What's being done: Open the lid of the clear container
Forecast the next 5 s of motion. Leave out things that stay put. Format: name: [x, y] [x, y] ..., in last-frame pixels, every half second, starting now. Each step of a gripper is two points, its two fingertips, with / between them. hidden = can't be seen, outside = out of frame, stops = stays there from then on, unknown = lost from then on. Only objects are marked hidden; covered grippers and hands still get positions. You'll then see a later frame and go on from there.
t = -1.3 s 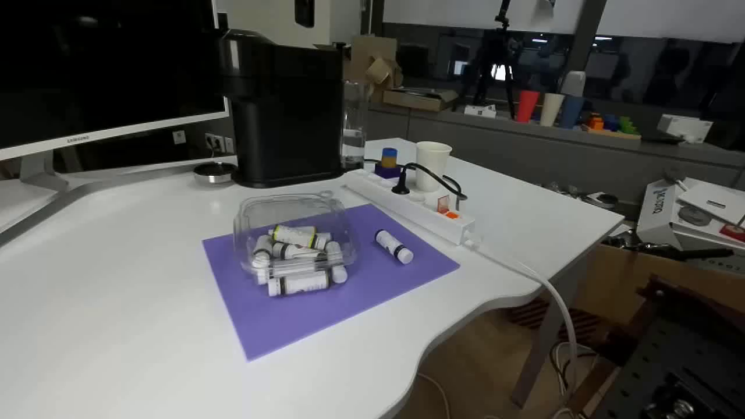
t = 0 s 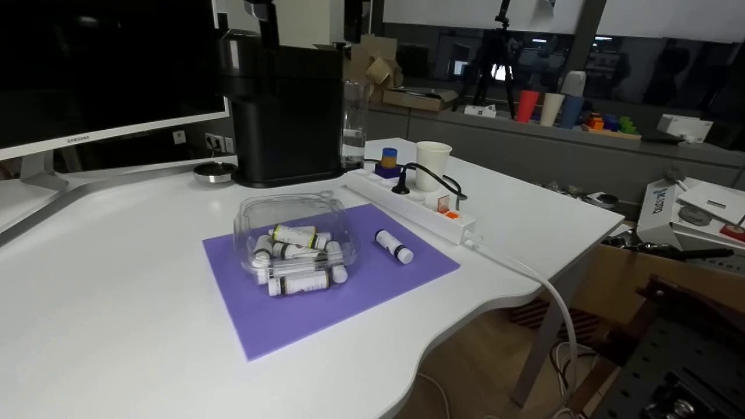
clear plastic lid: [294, 228] [294, 228] [294, 228] [294, 228] [294, 228] [294, 228] [294, 228] [294, 228] [294, 225] [289, 218] [267, 200]
robot gripper: [271, 49]/[352, 43] [275, 66]/[349, 69] [281, 85]/[348, 94] [298, 111]/[354, 121] [326, 149]/[363, 153] [329, 168]/[360, 170] [323, 179]/[353, 180] [317, 190]/[346, 191] [306, 190]/[333, 196] [291, 183]/[318, 193] [270, 155]/[295, 166]

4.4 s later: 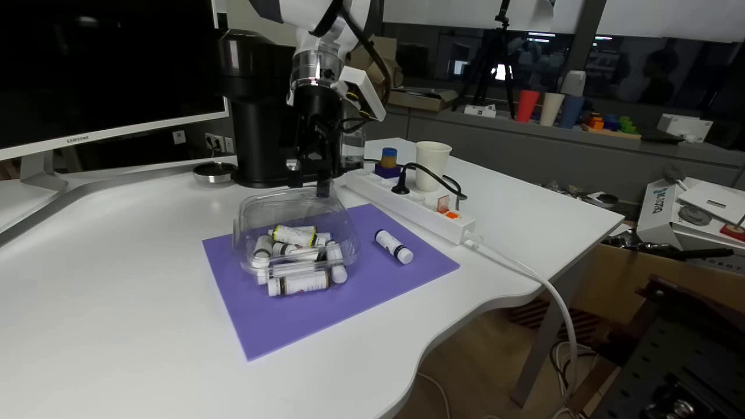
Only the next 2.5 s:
clear plastic lid: [293, 221] [272, 204] [250, 186] [197, 225] [155, 275] [155, 276]
robot gripper: [296, 189]/[322, 198] [274, 161]/[299, 172] [252, 133]/[277, 146] [239, 107]/[260, 117] [253, 102]/[274, 104] [269, 108]/[291, 106]

